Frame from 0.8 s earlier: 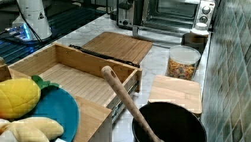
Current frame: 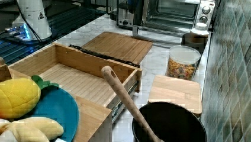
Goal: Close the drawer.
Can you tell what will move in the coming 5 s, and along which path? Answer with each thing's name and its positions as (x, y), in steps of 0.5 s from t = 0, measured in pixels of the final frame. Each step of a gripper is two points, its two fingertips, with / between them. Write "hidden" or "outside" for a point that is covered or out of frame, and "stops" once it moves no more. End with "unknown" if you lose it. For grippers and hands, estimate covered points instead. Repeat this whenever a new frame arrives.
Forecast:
wooden drawer with black handle: (78, 80) (78, 80) (78, 80) (78, 80) (78, 80) (63, 94) (48, 107) (41, 114) (39, 116) (37, 118) (36, 119)
black robot gripper: outside outside (118, 45)/(121, 45) (114, 50)/(117, 50) (106, 58)/(109, 58) (93, 69)/(96, 70) (79, 80)/(83, 81) (72, 85)/(76, 87) (70, 87)/(75, 89) (69, 89)/(73, 91) (68, 89)/(73, 91)

